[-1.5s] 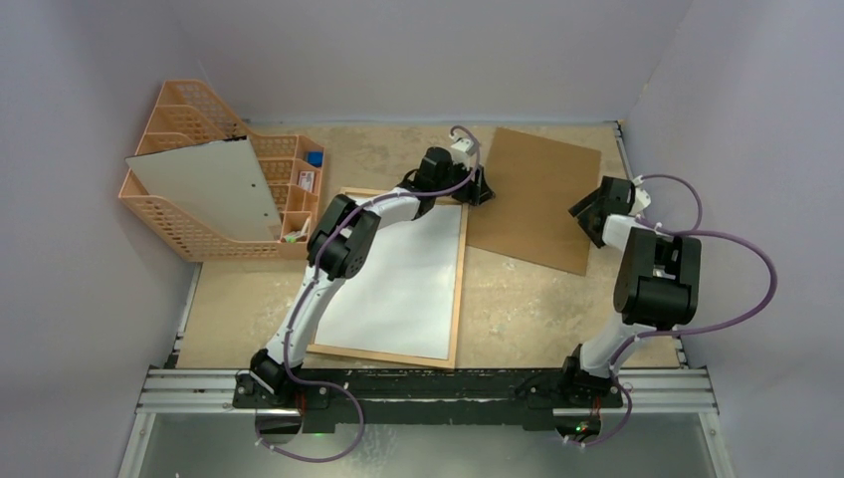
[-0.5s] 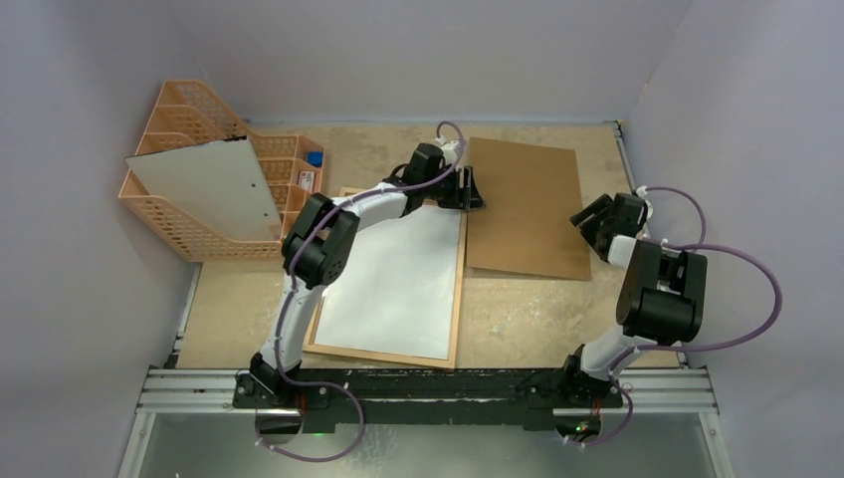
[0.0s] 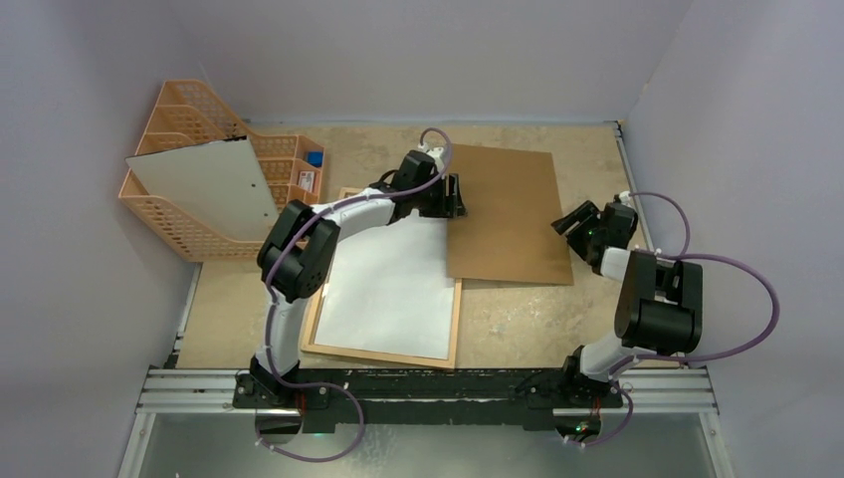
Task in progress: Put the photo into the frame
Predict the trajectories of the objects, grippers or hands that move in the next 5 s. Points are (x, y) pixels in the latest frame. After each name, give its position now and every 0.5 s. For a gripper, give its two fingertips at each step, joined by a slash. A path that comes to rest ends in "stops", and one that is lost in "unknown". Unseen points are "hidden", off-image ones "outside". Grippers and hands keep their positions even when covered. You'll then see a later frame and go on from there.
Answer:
brown backing board: (505, 214) (502, 214) (498, 214) (496, 214) (496, 213) (498, 211) (502, 206) (508, 200) (522, 190) (540, 177) (545, 167)
robot's left gripper: (449, 213)/(467, 214) (436, 225)/(459, 224) (440, 221)/(460, 215) (438, 222)/(459, 214) (442, 222)/(454, 216) (447, 213)/(452, 209) (454, 208)/(457, 205) (458, 202)/(460, 202) (479, 193)/(481, 193) (498, 195)/(500, 196) (509, 192)/(511, 193)
robot's right gripper: (552, 225)/(565, 240) (545, 227)/(558, 241) (545, 227)/(558, 241) (545, 227)/(558, 241) (544, 227)/(557, 241) (545, 228)/(558, 241) (546, 228)/(559, 241) (546, 231)/(561, 247) (560, 200)/(582, 219) (541, 154)/(566, 168) (520, 149)/(549, 160)

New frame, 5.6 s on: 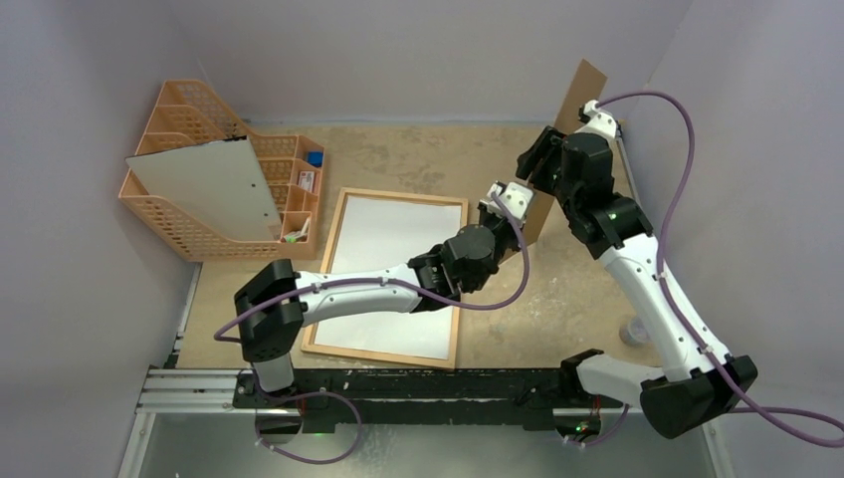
brown backing board: (557, 158) (554, 157) (546, 157) (524, 122) (501, 111) (474, 153) (465, 168) (462, 175) (453, 210) (446, 237) (439, 250)
wooden picture frame: (390, 276) (390, 276) (390, 276) (390, 276) (390, 276) (390, 276) (402, 272) (417, 267) (426, 263) stops
robot's left gripper: (521, 198)/(523, 199) (525, 200)/(532, 204) (526, 207)/(544, 219) (490, 197)/(524, 216) (356, 210)/(391, 205) (306, 264)/(335, 250) (320, 272)/(339, 262) (347, 264)/(355, 259) (355, 258)/(366, 251) (349, 251)/(362, 243) (351, 257)/(361, 252)
robot's right gripper: (523, 157)/(547, 166) (541, 165)/(545, 167) (547, 167)/(547, 167) (550, 134)/(550, 134) (499, 112)/(499, 112) (490, 151)/(490, 151) (496, 154)/(496, 154) (493, 165)/(493, 165) (488, 191)/(488, 191) (484, 226)/(484, 226) (477, 233)/(477, 233)

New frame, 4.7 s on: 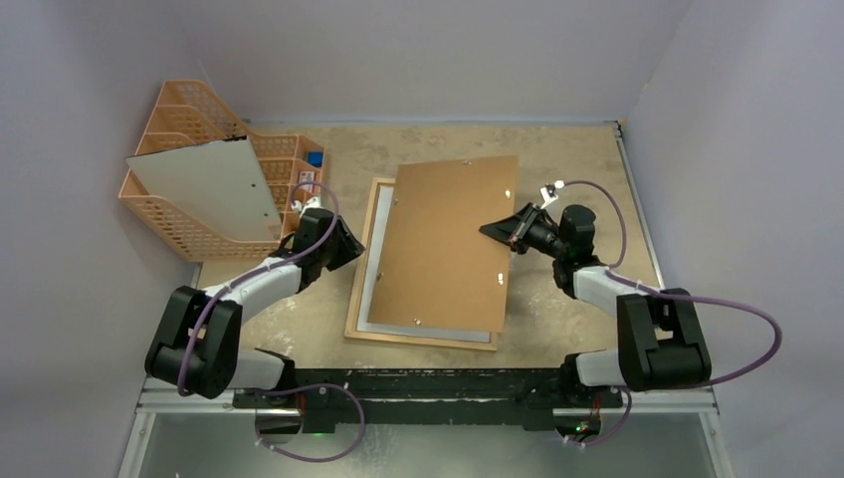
brown backing board: (443, 244) (435, 254) (428, 255) (425, 257) stops
robot's right gripper: (482, 227)/(482, 227) (472, 238)/(472, 238) (461, 237)/(461, 237) (457, 238)/(458, 240) (454, 241)/(467, 254) (460, 244)/(477, 254) (456, 244)/(473, 253) (462, 239)/(487, 247) (466, 243)/(488, 249) (479, 238)/(506, 244) (462, 250)/(481, 252)

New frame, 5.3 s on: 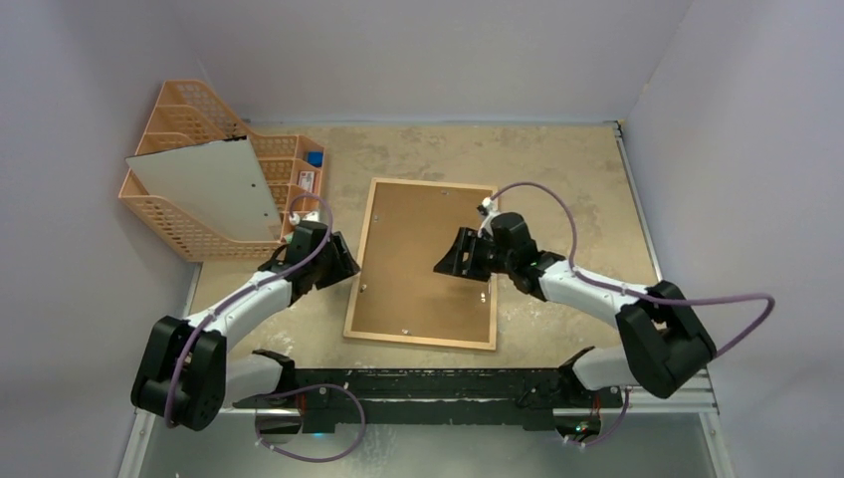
robot's left gripper: (340, 275)/(358, 268) (344, 303)/(354, 298) (351, 302)/(357, 299) stops
robot's right gripper: (435, 268)/(451, 272) (387, 276)/(395, 280) (358, 286)/(364, 290) (358, 284)/(365, 288) (360, 283)/(367, 286) (359, 283)/(365, 286) (358, 282)/(364, 286) (353, 283)/(358, 287) (360, 279)/(370, 286) stops

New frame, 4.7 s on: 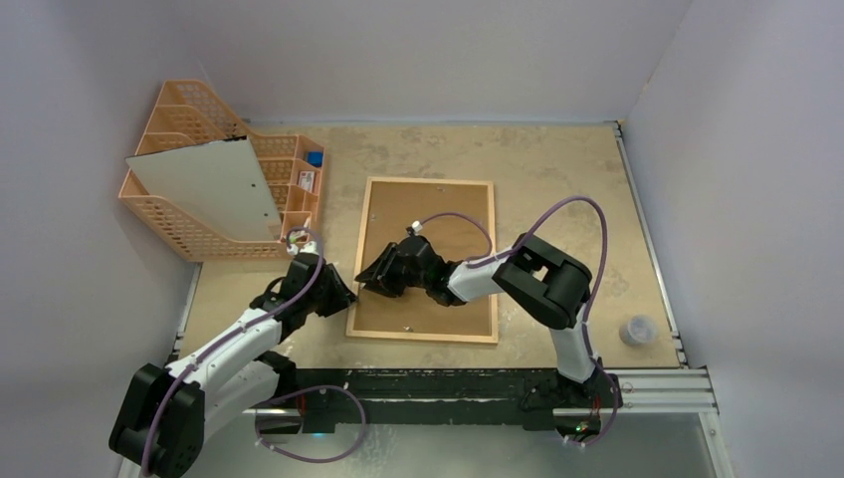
robot's left gripper: (351, 301)/(357, 299) (352, 301)/(357, 299) (352, 301)/(357, 299) (352, 301)/(357, 299) (352, 302)/(357, 299) (352, 300)/(358, 298) (353, 299)/(359, 297) (354, 301)/(360, 299) (347, 294)/(364, 285) (349, 283)/(357, 279) (352, 278)/(356, 276)
robot's right gripper: (357, 279)/(365, 285) (362, 281)/(366, 285) (364, 283)/(367, 286) (363, 283)/(367, 287) (359, 283)/(364, 286) (358, 281)/(362, 284) (356, 280)/(358, 282) (356, 278)/(359, 281) (374, 269)/(380, 272) (374, 288)/(377, 288) (365, 284)/(367, 285)

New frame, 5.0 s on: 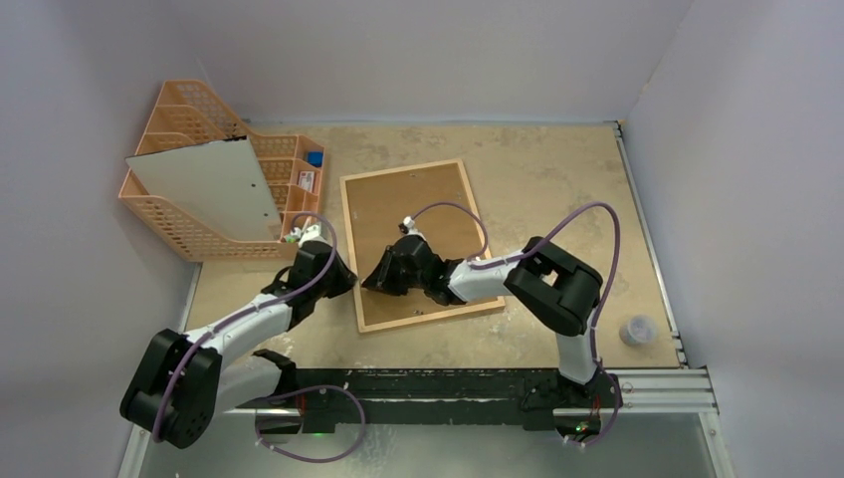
robot's right gripper: (365, 284)/(368, 285) (361, 282)/(364, 283) (362, 282)/(362, 282) (361, 281)/(361, 281) (359, 276)/(359, 276) (375, 269)/(377, 270) (376, 270)/(379, 272) (372, 280)/(375, 282) (369, 282)/(371, 283) (367, 282)/(368, 283) (364, 280)/(364, 280)

